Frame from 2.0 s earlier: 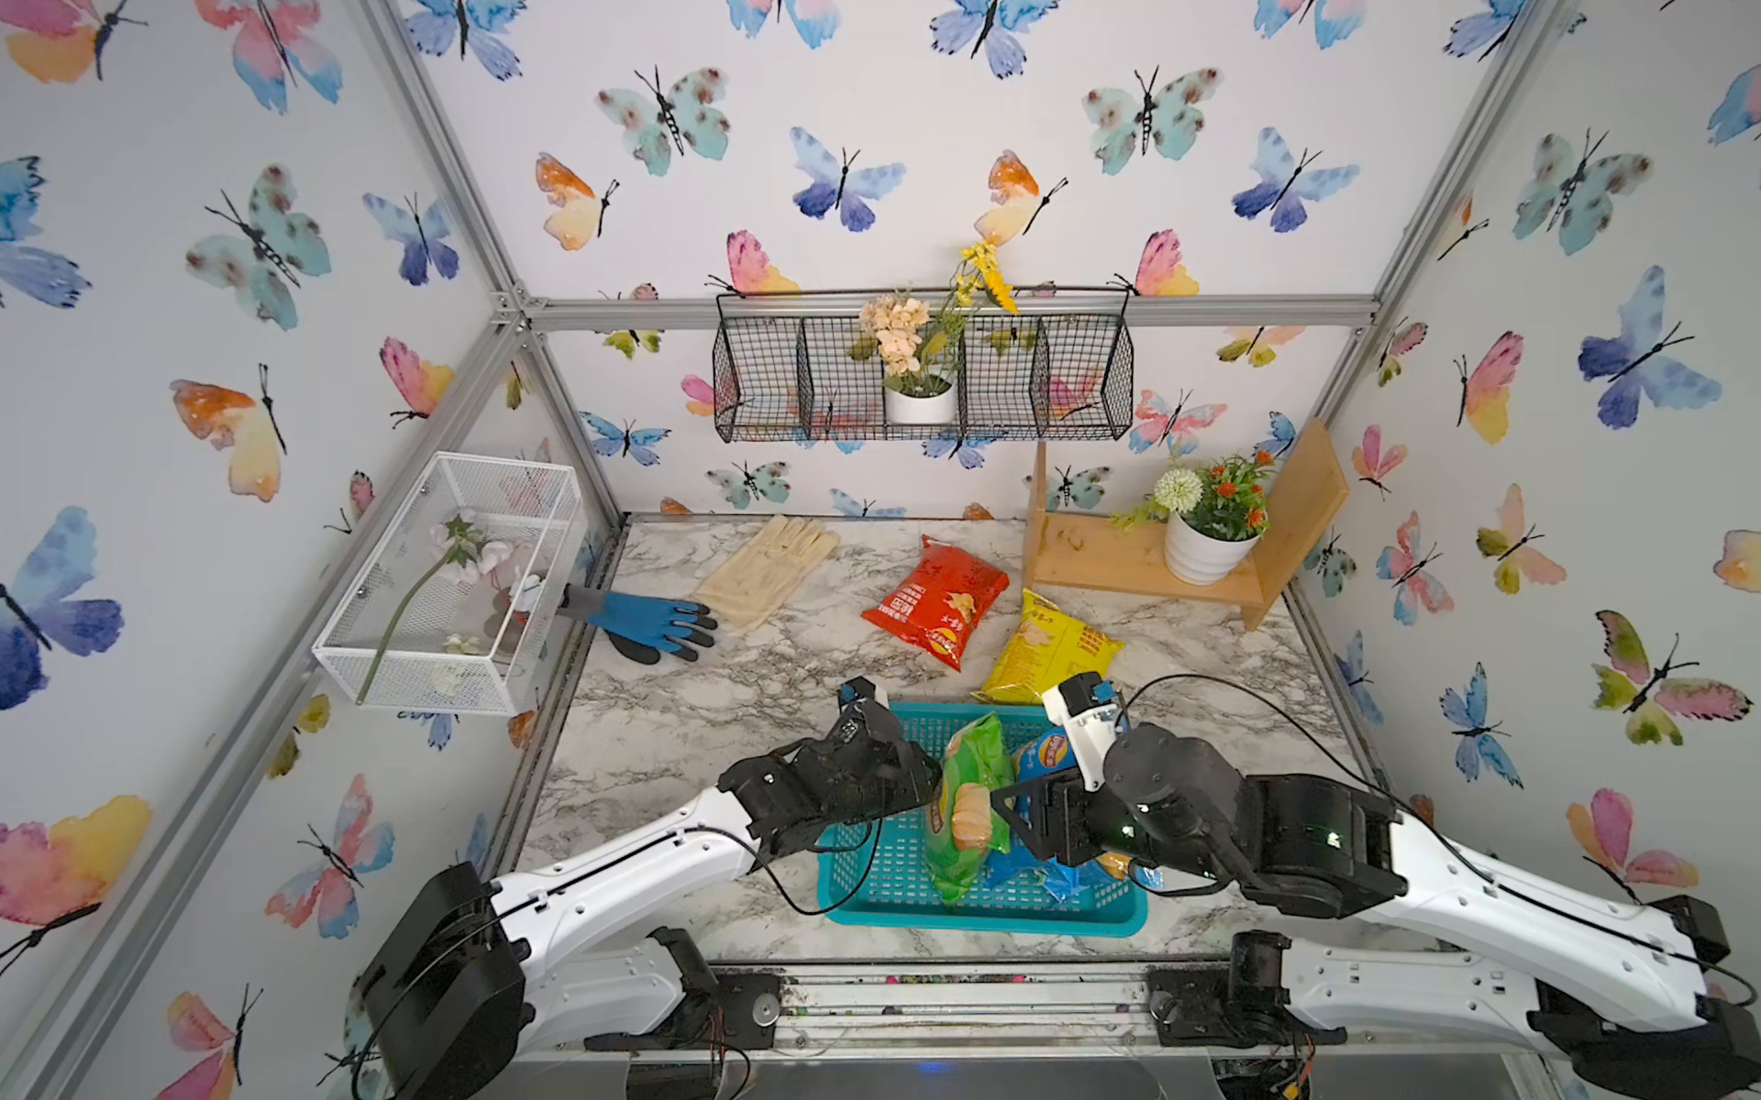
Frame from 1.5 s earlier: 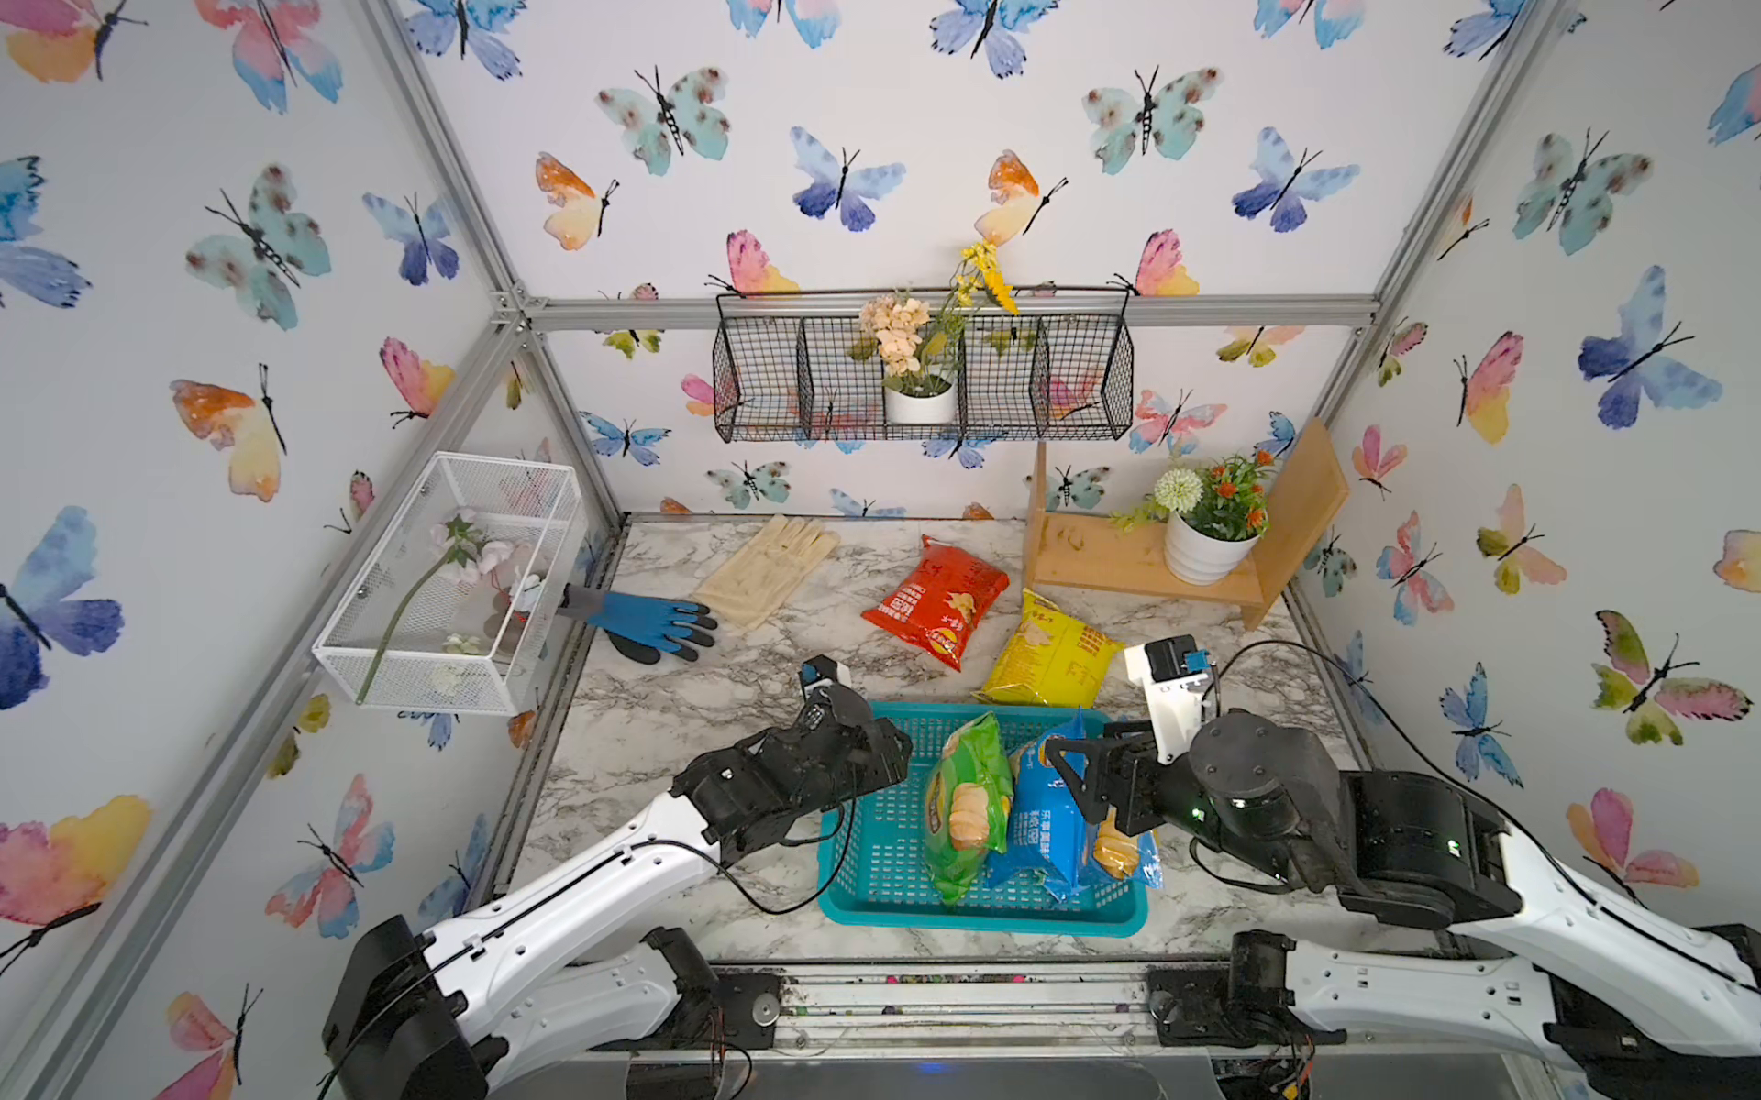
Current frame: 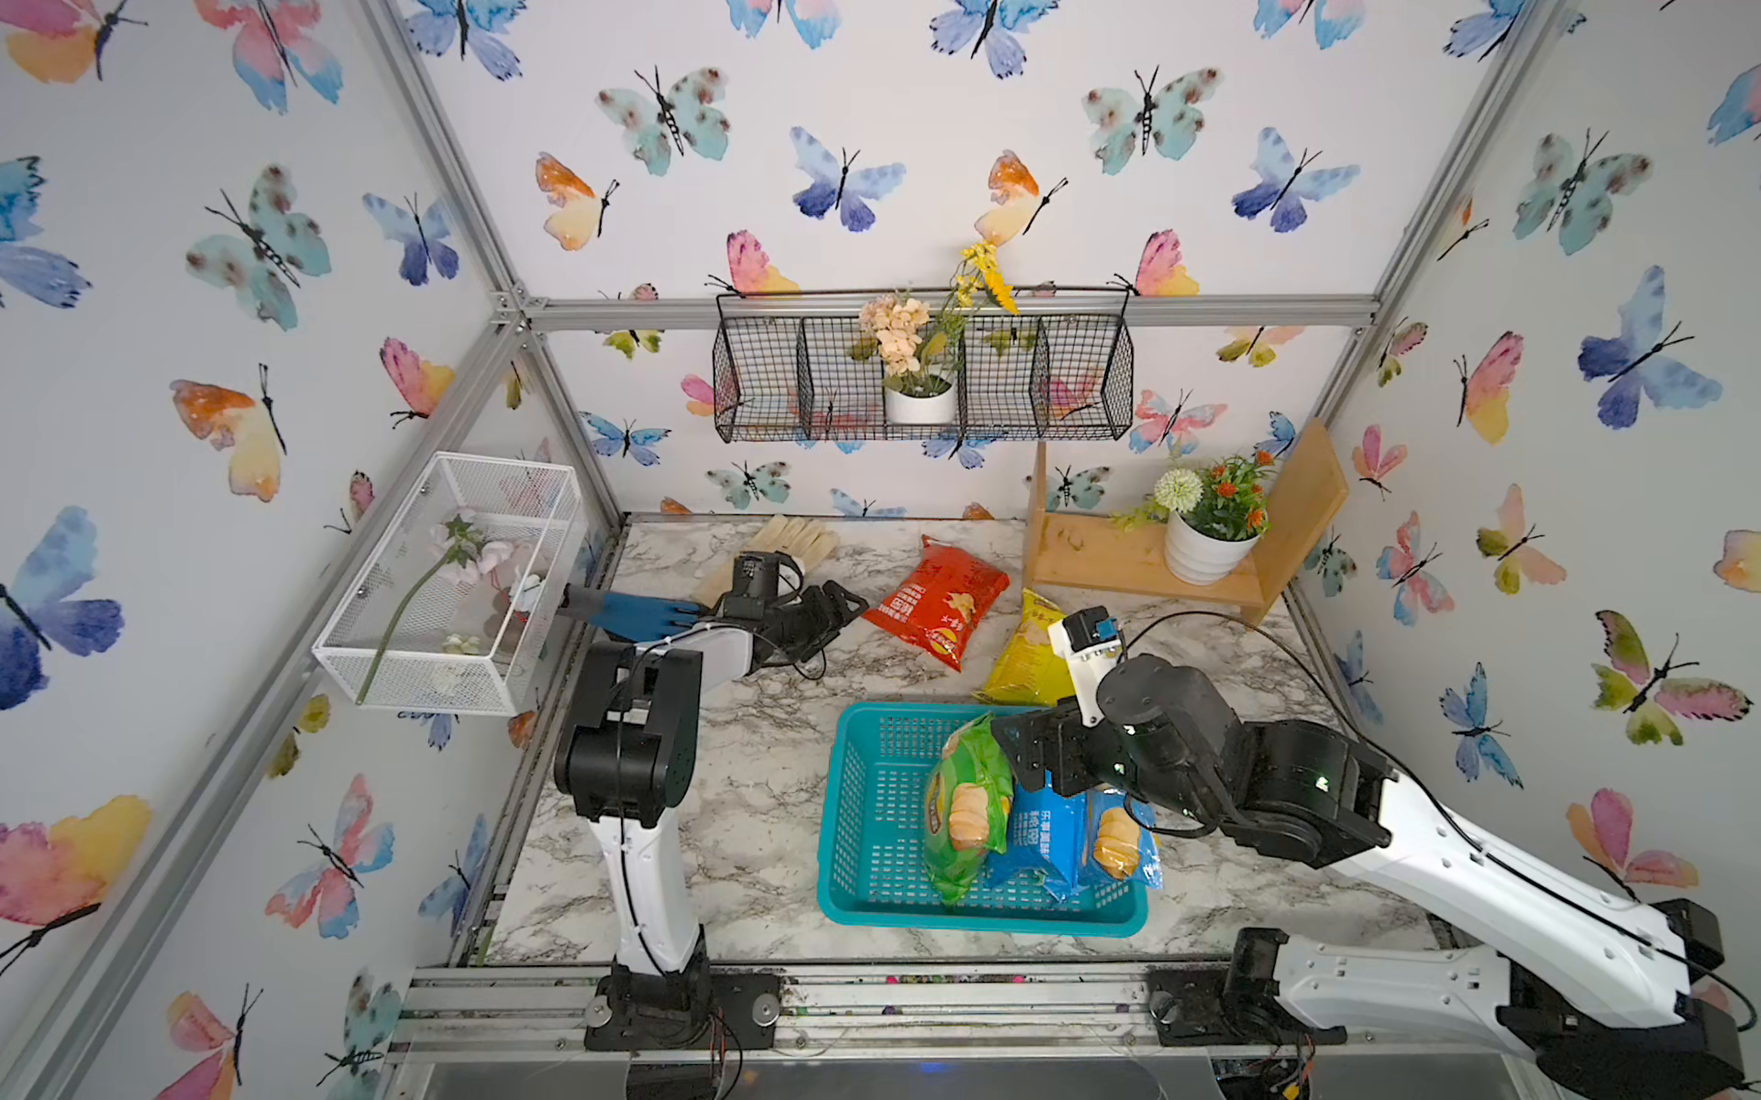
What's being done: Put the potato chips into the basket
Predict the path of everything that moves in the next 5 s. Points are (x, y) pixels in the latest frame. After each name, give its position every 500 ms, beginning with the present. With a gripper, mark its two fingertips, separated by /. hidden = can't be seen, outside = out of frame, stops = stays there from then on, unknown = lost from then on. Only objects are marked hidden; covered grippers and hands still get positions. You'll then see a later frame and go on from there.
red chip bag: (938, 599) (938, 599) (941, 599) (950, 597) (940, 600) (914, 606) (888, 611) (884, 598) (877, 601) (851, 642) (870, 616)
robot's left gripper: (838, 628)/(865, 602) (847, 626)/(868, 598) (867, 619)/(880, 598) (879, 606)/(881, 603) (878, 599)/(879, 598) (868, 587)/(869, 587) (856, 566)/(857, 565) (847, 555)/(848, 555) (841, 551)/(842, 551) (838, 562)/(839, 562) (835, 571)/(836, 570)
robot's right gripper: (993, 723)/(1054, 706) (1001, 726)/(1062, 709) (1002, 727)/(1063, 710) (1003, 729)/(1065, 712) (991, 733)/(1053, 714) (965, 724)/(1026, 701) (918, 700)/(974, 672) (894, 683)/(949, 650) stops

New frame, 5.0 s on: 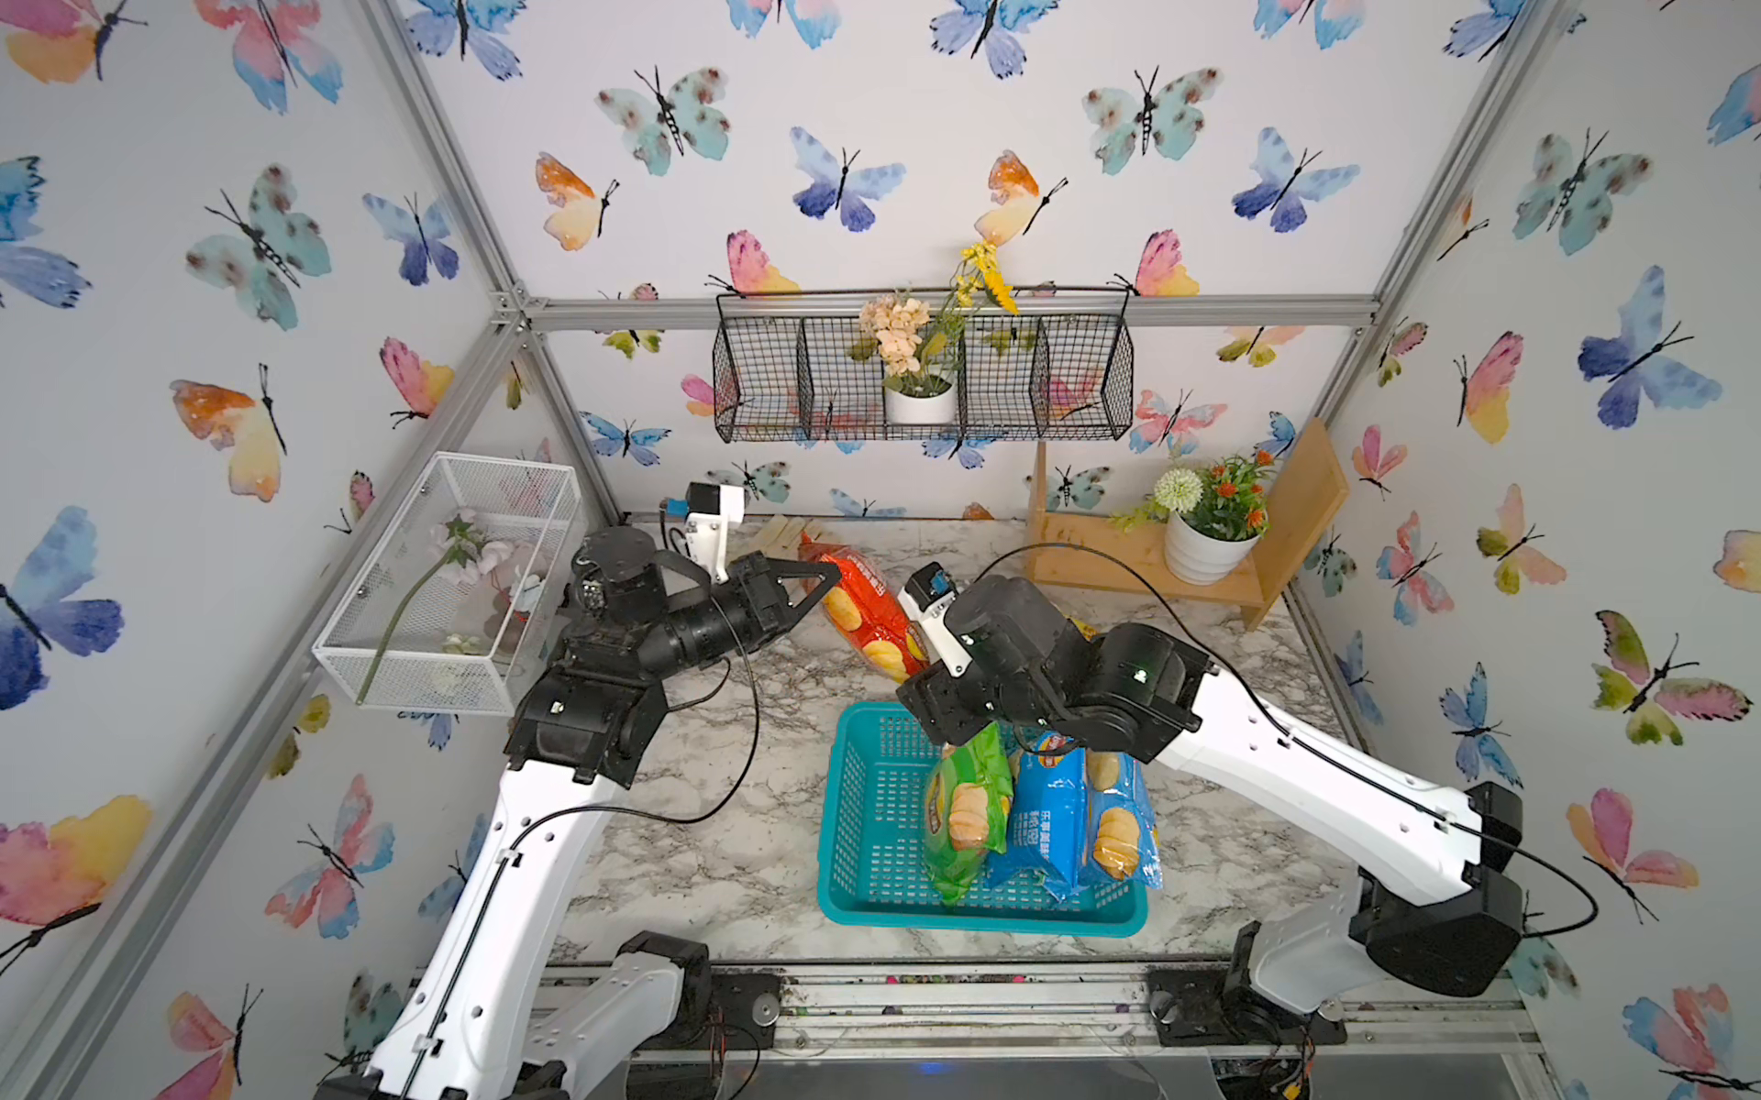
red chip bag: (870, 616) (862, 640) (856, 674) (884, 733) (887, 791) stops
robot's left gripper: (835, 571)/(836, 570) (835, 574)/(836, 573) (838, 599)/(839, 597) (854, 670)/(869, 659) (867, 734)/(884, 723) (844, 739)/(869, 725) (807, 728)/(846, 709) (788, 702)/(835, 684) (787, 702)/(837, 683) (783, 720)/(832, 702) (783, 726)/(831, 706)
robot's right gripper: (895, 691)/(940, 660) (901, 692)/(920, 679) (896, 716)/(896, 715) (908, 764)/(909, 764) (889, 825)/(891, 824) (858, 832)/(885, 824) (868, 760)/(911, 740) (1047, 603)/(1113, 601) (1139, 608)/(1183, 633) (1128, 616)/(1149, 649) (1127, 610)/(1138, 644)

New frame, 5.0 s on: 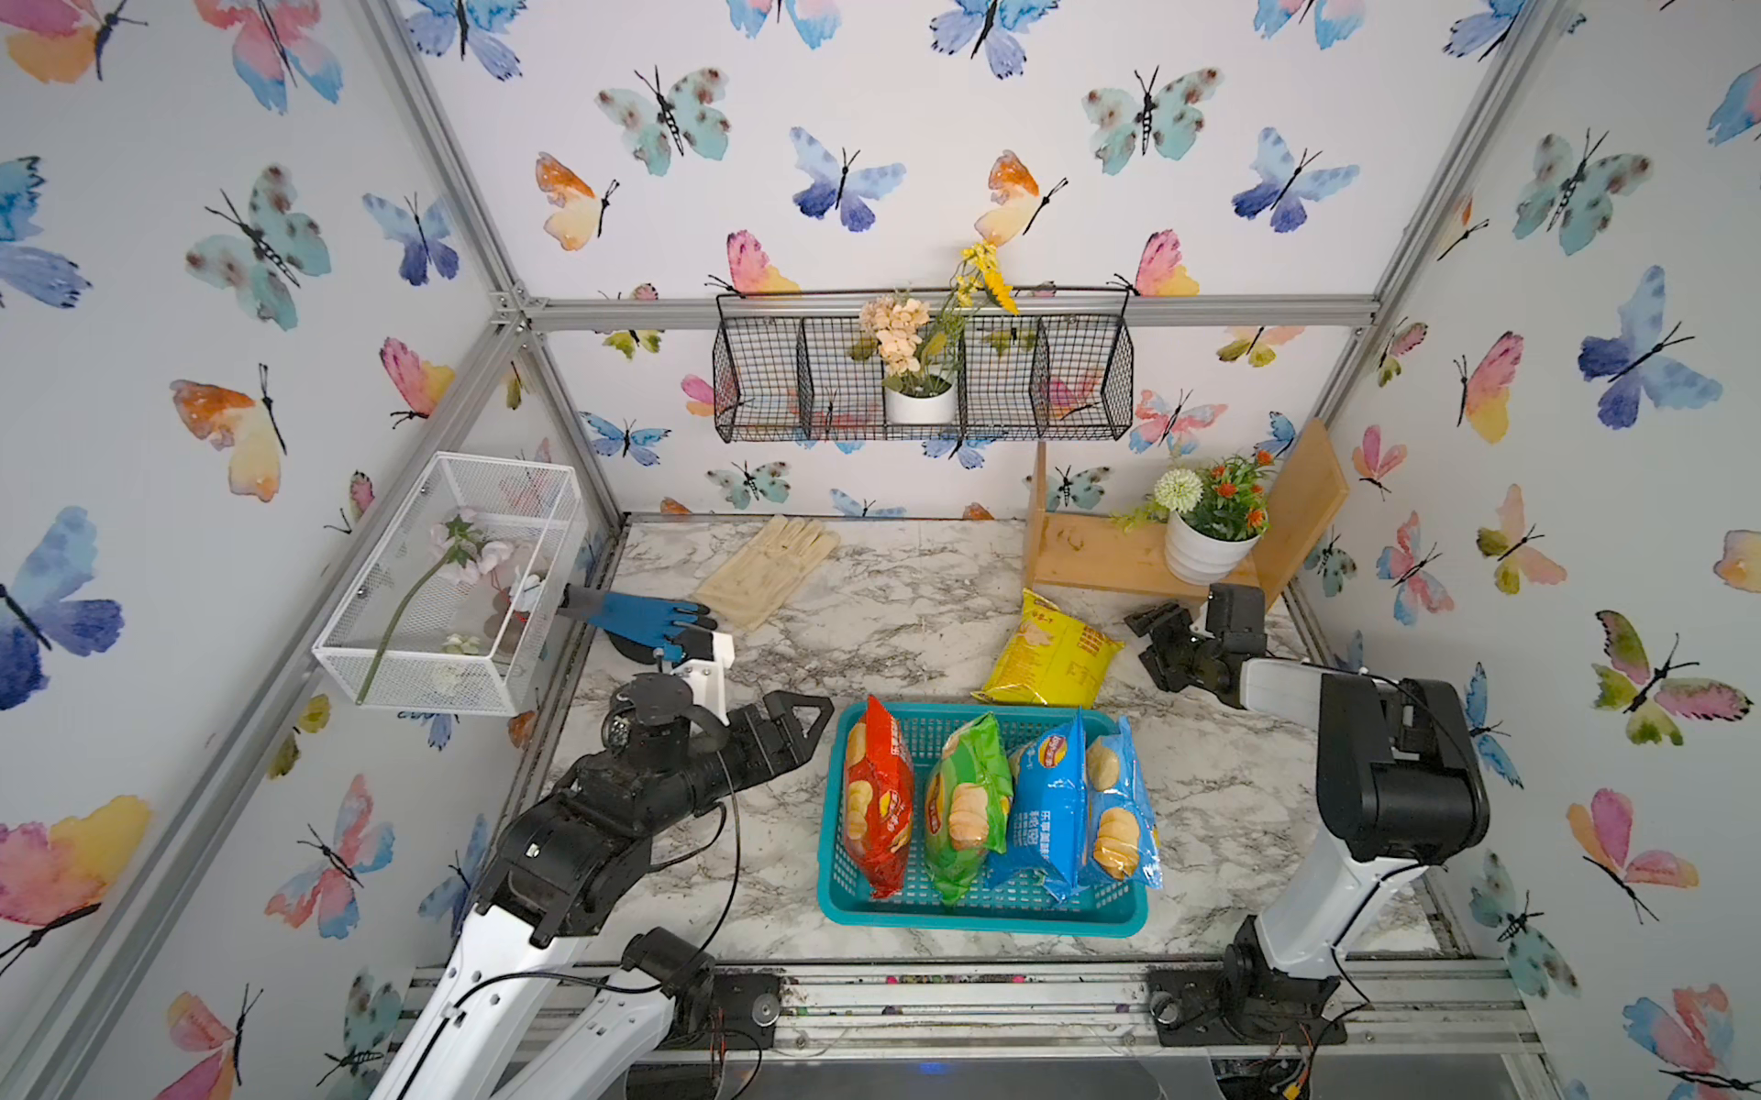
yellow chip bag: (1048, 657) (1048, 657) (1048, 657) (1052, 658) (1085, 643) (1125, 601) (1123, 533) (1068, 566) (1014, 614) (983, 640) (966, 650)
robot's left gripper: (783, 726)/(831, 706) (785, 730)/(833, 709) (785, 732)/(834, 711) (785, 732)/(834, 711) (790, 703)/(839, 688) (813, 652)/(858, 660) (835, 589)/(880, 614) (860, 545)/(906, 579) (903, 558)/(950, 599) (900, 565)/(947, 603) (922, 600)/(950, 623)
robot's right gripper: (1127, 610)/(1138, 644) (1115, 617)/(1123, 649) (1107, 623)/(1111, 644) (1107, 635)/(1107, 636) (1133, 589)/(1133, 590) (1158, 524)/(1158, 525) (1177, 452)/(1177, 452) (1118, 482)/(1118, 482) (1046, 535)/(1046, 535) (1012, 560)/(1012, 560) (979, 575)/(979, 575)

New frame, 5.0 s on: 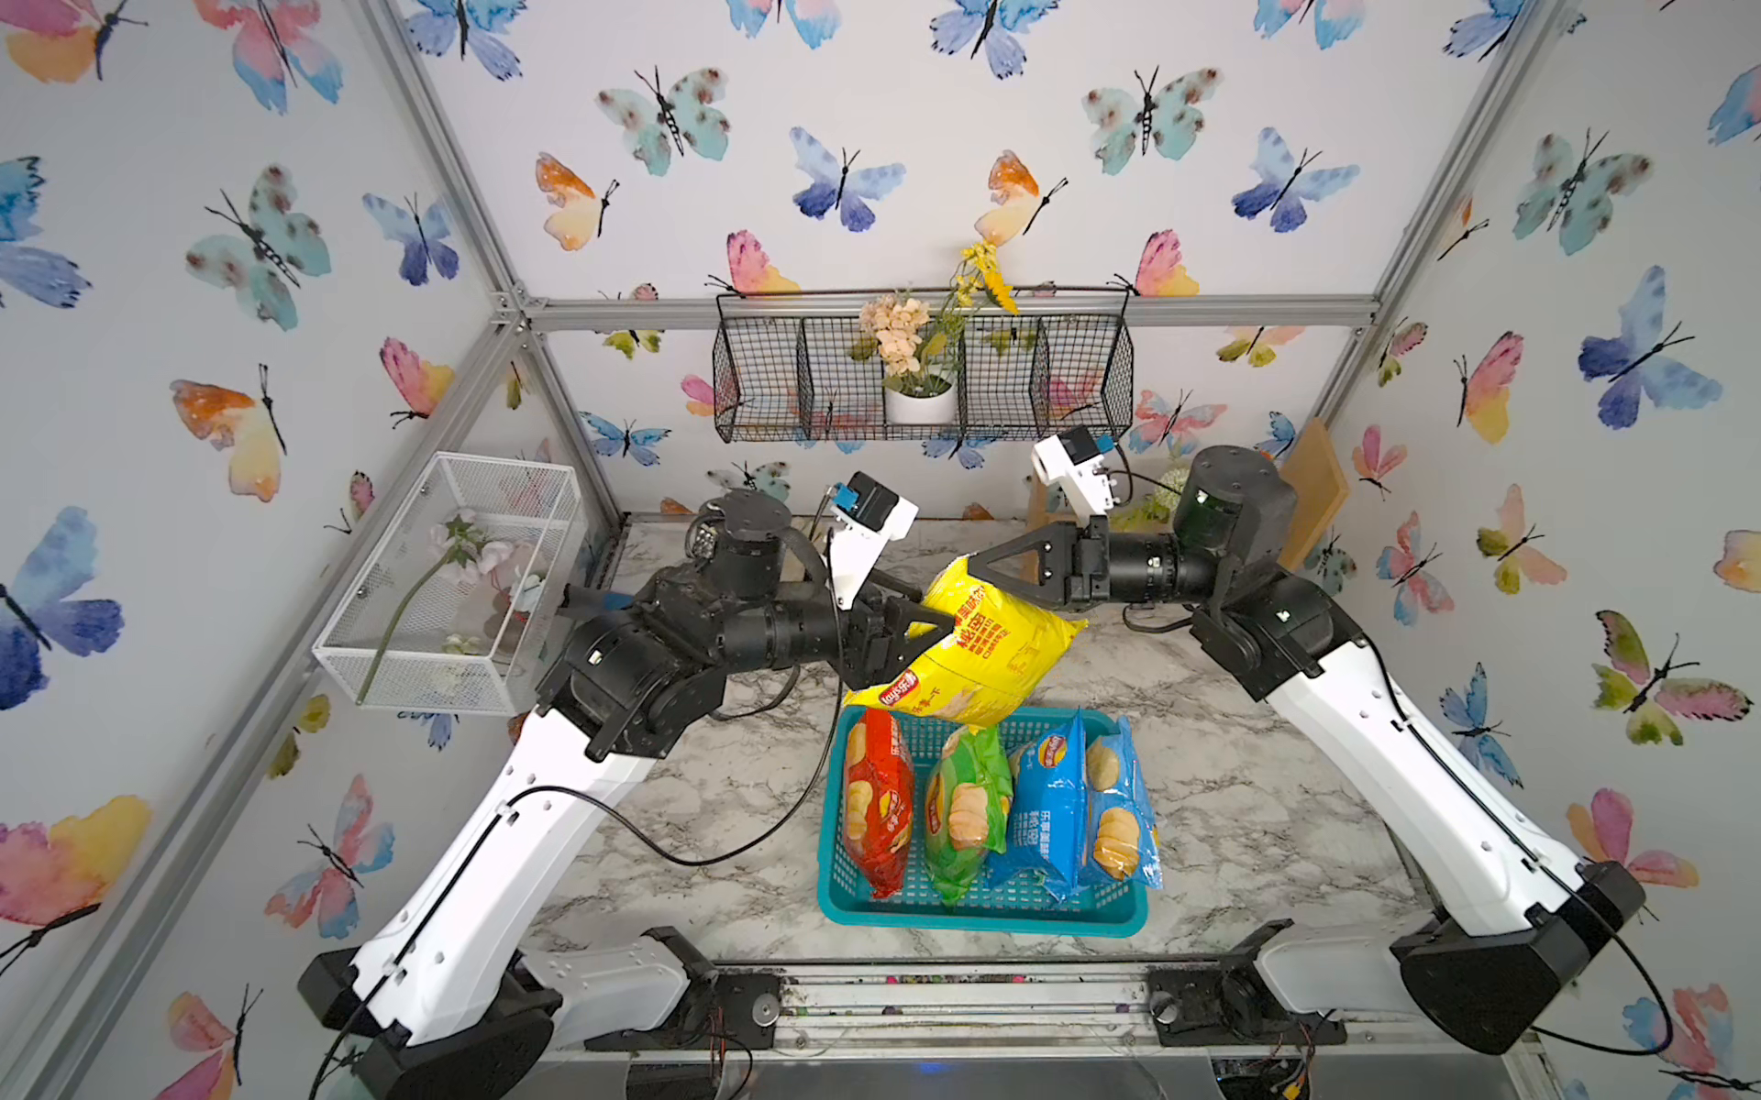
yellow chip bag: (969, 649) (935, 662) (892, 699) (886, 740) (915, 764) stops
robot's left gripper: (920, 598)/(951, 623) (923, 617)/(925, 618) (877, 651)/(880, 651) (862, 683)/(864, 682) (916, 718)/(918, 718) (905, 718)/(931, 713) (746, 600)/(829, 580) (688, 659)/(771, 653) (628, 747)/(701, 721) (663, 707)/(734, 695) (665, 680)/(735, 669)
robot's right gripper: (982, 574)/(982, 574) (968, 572)/(965, 574) (977, 552)/(982, 554) (991, 591)/(1009, 593) (980, 666)/(1000, 668) (991, 664)/(1017, 664) (1059, 601)/(1115, 597) (1093, 599)/(1171, 589) (1135, 661)/(1206, 665) stops

